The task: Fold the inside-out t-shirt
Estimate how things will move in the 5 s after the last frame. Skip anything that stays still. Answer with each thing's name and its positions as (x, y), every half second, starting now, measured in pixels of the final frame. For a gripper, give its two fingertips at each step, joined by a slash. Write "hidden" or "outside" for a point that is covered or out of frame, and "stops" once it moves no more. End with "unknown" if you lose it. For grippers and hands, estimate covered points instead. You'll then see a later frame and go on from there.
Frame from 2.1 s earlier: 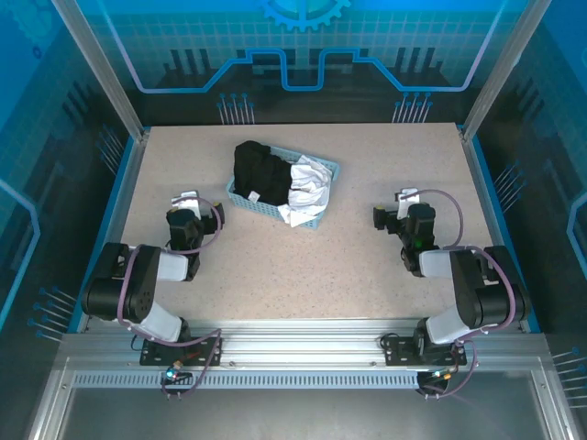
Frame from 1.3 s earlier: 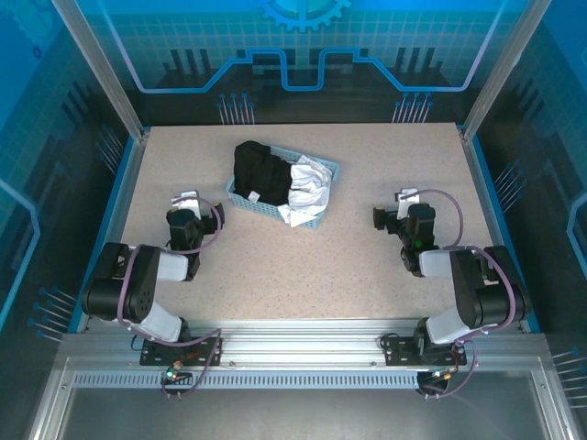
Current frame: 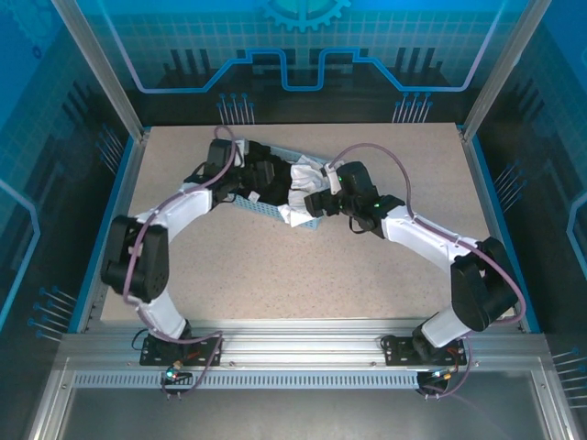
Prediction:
black t-shirt: (261, 173) (261, 174) (289, 83) (392, 178) (405, 231) stops
light blue plastic basket: (283, 185) (283, 185) (283, 185) (283, 185) (283, 185) (272, 178) (223, 168) (186, 176) (188, 178) (175, 180) (152, 181)
white garment: (306, 190) (306, 190) (306, 190) (306, 190) (306, 190) (295, 183) (244, 171) (209, 174) (212, 174) (197, 168) (170, 158)
robot's left gripper: (241, 173)/(267, 170) (264, 166)/(266, 166) (282, 49)/(285, 50) (384, 133)/(390, 137) (333, 177)/(350, 188) (325, 184)/(332, 191) (266, 160)/(268, 160) (227, 152)/(238, 146) (202, 168)/(229, 173) (190, 197)/(208, 207) (185, 183)/(191, 184)
robot's right gripper: (310, 198)/(337, 188) (317, 203)/(345, 193) (373, 176)/(407, 173) (439, 173)/(478, 182) (392, 194)/(425, 196) (383, 194)/(415, 196) (377, 194)/(408, 195) (363, 200)/(392, 200) (351, 201)/(379, 199) (342, 201)/(369, 198) (342, 201)/(370, 198)

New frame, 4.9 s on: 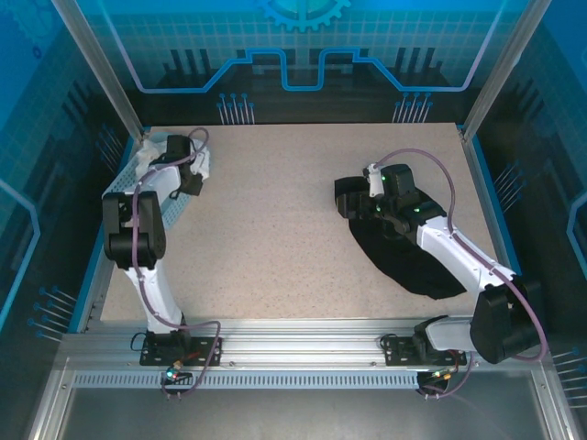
black t-shirt: (405, 231) (405, 231) (405, 231) (405, 231) (392, 214) (369, 185) (332, 173) (318, 178) (325, 187) (322, 192) (321, 191)
light blue plastic basket: (153, 182) (147, 171) stops
white garment: (172, 159) (156, 152) stops
robot's left gripper: (185, 185)/(191, 187) (168, 154)/(181, 156) (195, 144)/(216, 138) (314, 199)/(331, 200) (342, 195)/(353, 197) (317, 177)/(317, 177) (198, 91)/(198, 91) (208, 98)/(209, 98) (234, 93)/(252, 92) (262, 221)/(281, 220) (272, 250)/(280, 249)
robot's right gripper: (342, 201)/(370, 198) (354, 201)/(384, 199) (384, 219)/(393, 219) (392, 215)/(393, 215) (389, 215)/(390, 216) (404, 169)/(404, 169) (433, 118)/(433, 118) (418, 95)/(418, 95) (363, 94)/(377, 95) (367, 204)/(385, 203) (364, 235)/(378, 237)

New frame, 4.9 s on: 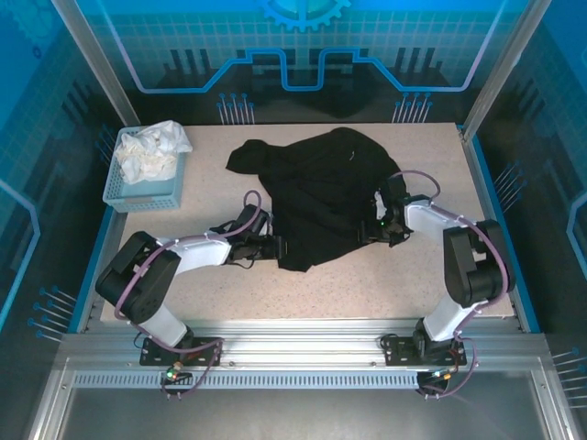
black t-shirt: (321, 192) (319, 189) (328, 212) (321, 230) (315, 247) (315, 247) (315, 247) (315, 247) (315, 247) (315, 245) (319, 227)
robot's left gripper: (270, 250)/(283, 250) (288, 229)/(288, 229) (236, 151)/(236, 151) (251, 174)/(251, 174) (255, 190)/(255, 190) (251, 188)/(251, 188) (247, 188)/(247, 188) (248, 191)/(248, 191) (240, 195)/(240, 195) (240, 197)/(240, 197) (213, 125)/(213, 125)
robot's right gripper: (364, 237)/(381, 239) (371, 206)/(372, 206) (392, 140)/(393, 140) (369, 169)/(378, 170) (332, 220)/(346, 216) (334, 220)/(336, 219) (336, 200)/(348, 195) (329, 223)/(340, 218) (361, 202)/(361, 202) (365, 194)/(365, 194) (411, 106)/(411, 106)

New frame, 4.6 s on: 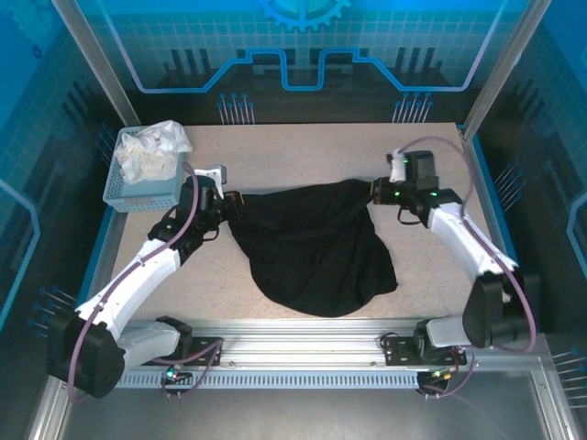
black t-shirt: (315, 245) (320, 223) (326, 200) (339, 203) (358, 222) (365, 229) (366, 230) (350, 221) (334, 225) stops
robot's left gripper: (238, 196)/(238, 196) (198, 100)/(198, 100) (141, 98)/(141, 98) (195, 93)/(195, 93) (319, 211)/(324, 214) (389, 272)/(394, 286) (379, 288)/(379, 290) (312, 227)/(313, 227) (327, 258)/(335, 274) (346, 272)/(352, 287) (343, 276)/(343, 277)
robot's right gripper: (374, 187)/(374, 187) (421, 91)/(421, 91) (454, 92)/(455, 92) (428, 89)/(428, 89) (392, 113)/(393, 113) (398, 128)/(399, 128) (403, 127)/(403, 127) (404, 133)/(404, 133) (383, 154)/(384, 154) (387, 154)/(387, 154) (389, 153)/(389, 153)

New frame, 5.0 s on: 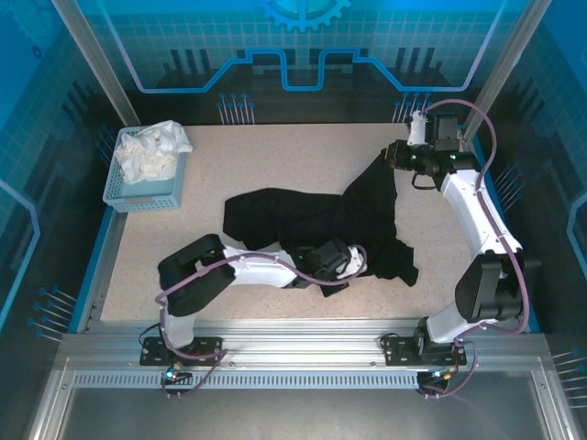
black t-shirt: (334, 225) (318, 213) (303, 201) (290, 154) (280, 55) (287, 108) (294, 161) (298, 193) stops
robot's left gripper: (342, 276)/(343, 277) (293, 194)/(293, 195) (153, 138)/(153, 138) (185, 103)/(186, 103) outside (231, 183)/(231, 183) (270, 274)/(272, 275) (276, 242)/(295, 254) (331, 238)/(348, 256) (329, 247)/(343, 263) (328, 248)/(332, 252)
robot's right gripper: (389, 153)/(389, 153) (396, 138)/(396, 138) (461, 138)/(461, 138) (402, 106)/(402, 106) outside (411, 147)/(412, 147) (396, 208)/(397, 208) (395, 192)/(396, 192) stops

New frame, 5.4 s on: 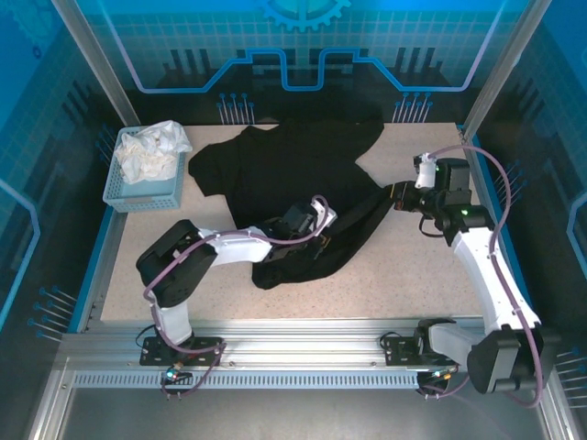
black t-shirt: (298, 193) (296, 193) (295, 193) (293, 191) (292, 192) (294, 197) (296, 202) (302, 197) (310, 189) (306, 187) (294, 188)
robot's left gripper: (325, 237)/(326, 238) (330, 214)/(330, 214) (324, 210)/(325, 211) (323, 209)/(323, 210) (331, 202)/(332, 202) (339, 205)/(339, 205) (336, 180)/(336, 181) (305, 134)/(306, 135) (222, 94)/(223, 94) (254, 111)/(254, 111) (191, 104)/(192, 104)
robot's right gripper: (395, 189)/(395, 190) (374, 200)/(394, 201) (327, 262)/(345, 252) (312, 243)/(329, 230) (297, 228)/(313, 215) (298, 213)/(314, 199) (300, 209)/(321, 190) (313, 210)/(318, 205) (311, 207)/(312, 206) (288, 209)/(288, 209) (299, 214)/(299, 213)

